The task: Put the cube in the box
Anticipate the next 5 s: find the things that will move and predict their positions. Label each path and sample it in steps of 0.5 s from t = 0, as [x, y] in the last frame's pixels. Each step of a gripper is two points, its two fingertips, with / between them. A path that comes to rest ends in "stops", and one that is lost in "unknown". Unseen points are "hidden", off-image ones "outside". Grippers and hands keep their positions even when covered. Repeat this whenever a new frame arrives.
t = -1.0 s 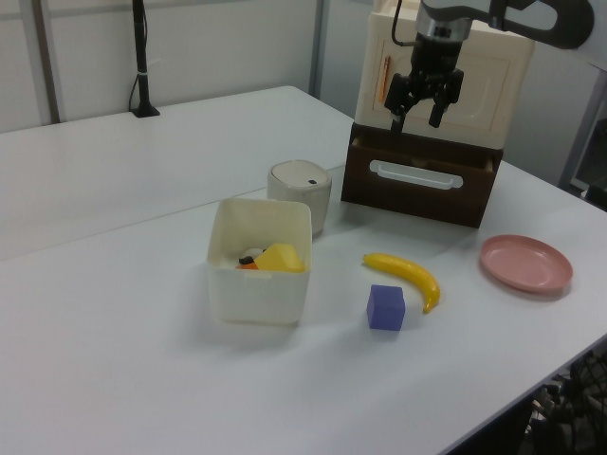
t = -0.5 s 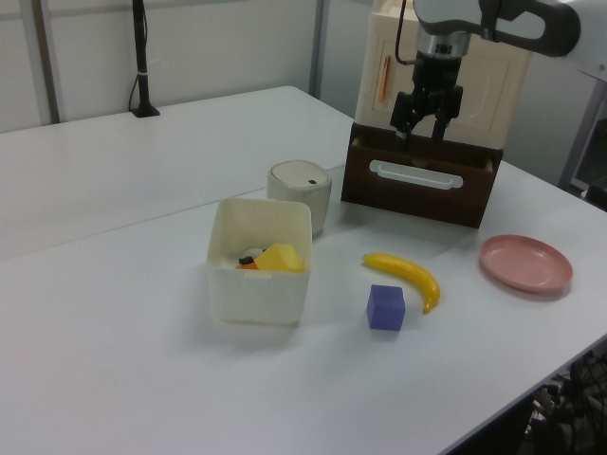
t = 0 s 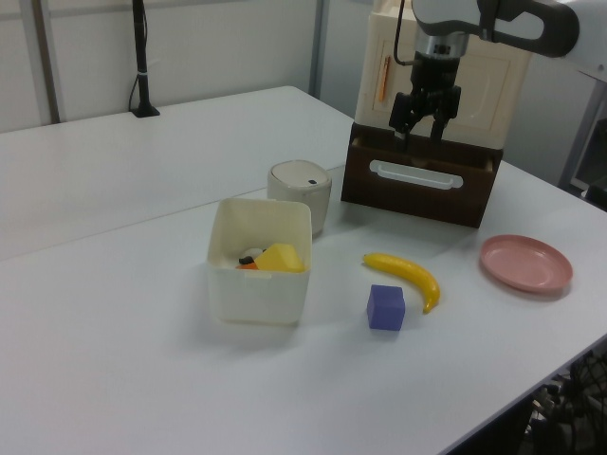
purple cube: [385, 307] [385, 307] [385, 307] [385, 307] [385, 307] [385, 307] [385, 307] [385, 307] [385, 307] [381, 288] [367, 218]
gripper: [434, 142]/[402, 150] [433, 146]/[403, 155] [429, 160]/[400, 170] [421, 167]/[397, 179] [416, 184]/[408, 197] [405, 205]/[402, 223] [401, 237]/[402, 262] [398, 260]/[402, 285] [388, 280]/[394, 307] [387, 292]/[391, 310] [377, 212]/[377, 228]

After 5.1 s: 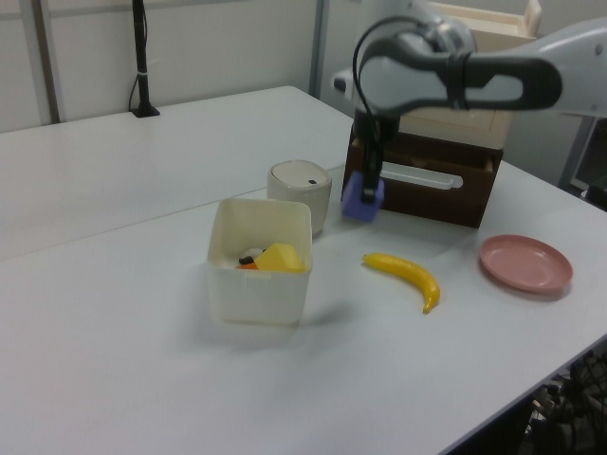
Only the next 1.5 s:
purple cube: [362, 197] [305, 203] [254, 244] [238, 258]
gripper: [368, 183]/[367, 198] [313, 185]/[306, 201] [272, 224]/[256, 251] [327, 169]/[304, 193]

